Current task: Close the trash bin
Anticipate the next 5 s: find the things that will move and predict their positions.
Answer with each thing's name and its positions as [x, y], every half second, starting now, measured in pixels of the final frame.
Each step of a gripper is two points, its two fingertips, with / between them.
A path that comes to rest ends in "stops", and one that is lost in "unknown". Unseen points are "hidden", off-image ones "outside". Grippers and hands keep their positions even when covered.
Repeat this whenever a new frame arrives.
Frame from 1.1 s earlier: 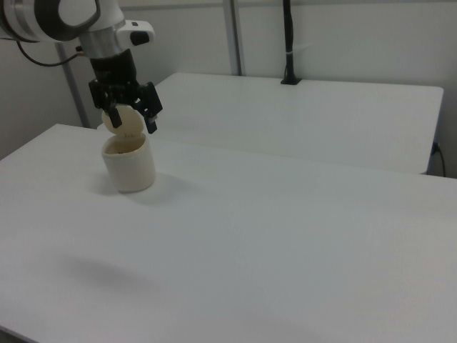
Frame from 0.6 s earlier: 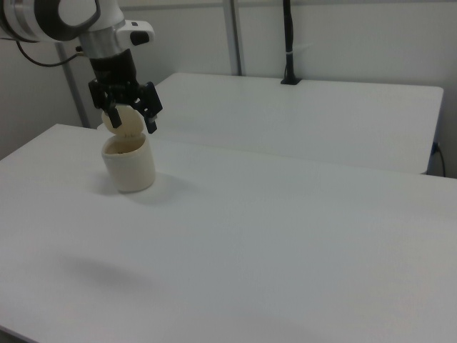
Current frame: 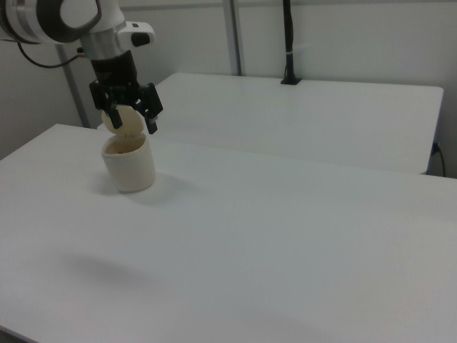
cream trash bin lid: [123, 121] [123, 121] [123, 121] [123, 121] [123, 121] [123, 121] [123, 122] [122, 125] [122, 128] [123, 133] [123, 141]
gripper: [153, 131]/[121, 127] [148, 122]/[134, 116] [126, 104]/[126, 104] [126, 97]/[126, 97] [124, 100]/[124, 99] [121, 101]/[121, 101] [122, 105]/[122, 105] [122, 107]/[122, 107] [127, 114]/[127, 114] [125, 129]/[125, 128] [124, 140]/[124, 140]

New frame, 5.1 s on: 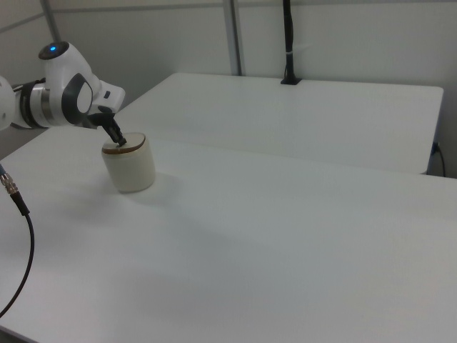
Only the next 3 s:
gripper: [124, 142]/[124, 142] [123, 148]/[123, 148] [123, 147]/[123, 147] [127, 135]/[123, 130] [129, 129]/[115, 114] [141, 128]/[115, 117] [160, 133]/[127, 126]

